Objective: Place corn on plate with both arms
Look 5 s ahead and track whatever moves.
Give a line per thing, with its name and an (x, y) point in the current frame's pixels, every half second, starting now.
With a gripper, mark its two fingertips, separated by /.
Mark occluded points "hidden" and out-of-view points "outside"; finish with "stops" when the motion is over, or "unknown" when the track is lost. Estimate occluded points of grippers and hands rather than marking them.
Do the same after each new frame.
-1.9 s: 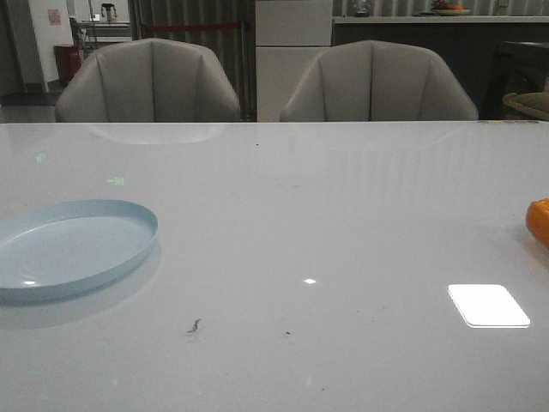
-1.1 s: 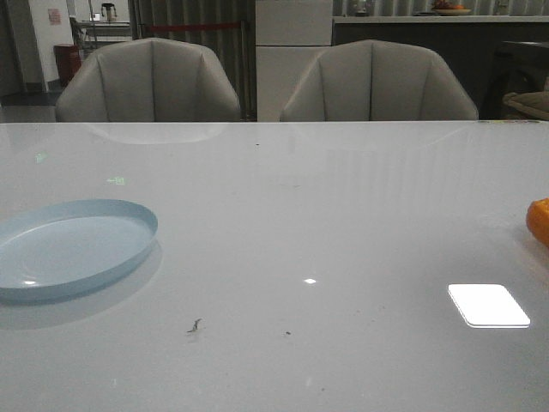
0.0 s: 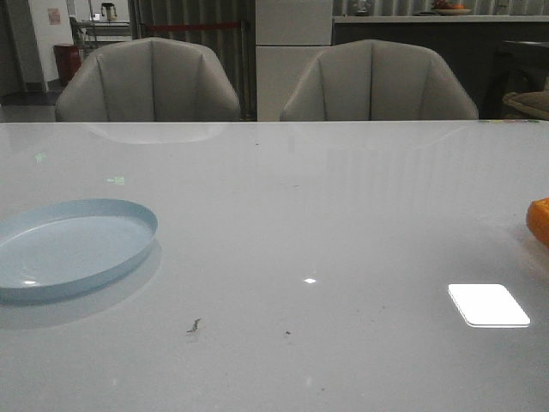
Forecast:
light blue plate: (67, 249) (67, 249) (74, 240) (127, 166) (264, 154) (314, 264) stops
robot's left gripper: outside outside/(11, 239) outside/(4, 248) (53, 180)/(63, 175) (183, 164)/(192, 159) (227, 263)/(240, 257) (214, 213)/(240, 203) (115, 11)/(138, 9) outside outside outside

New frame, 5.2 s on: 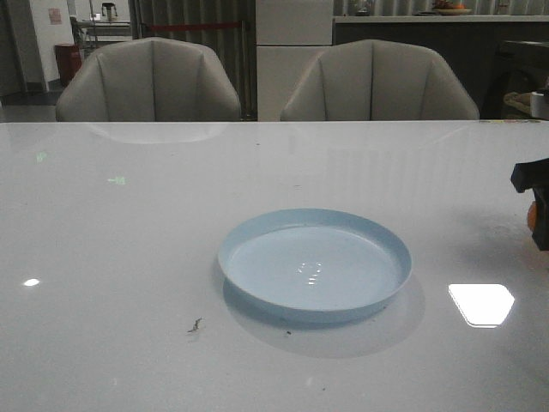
orange corn cob: (547, 233) (547, 205) (396, 150) (317, 251) stops
robot's right gripper: outside (547, 232)/outside (368, 165)/(408, 157) (292, 279)/(332, 259) (272, 214)/(317, 199) (401, 22)/(452, 18) outside outside stops

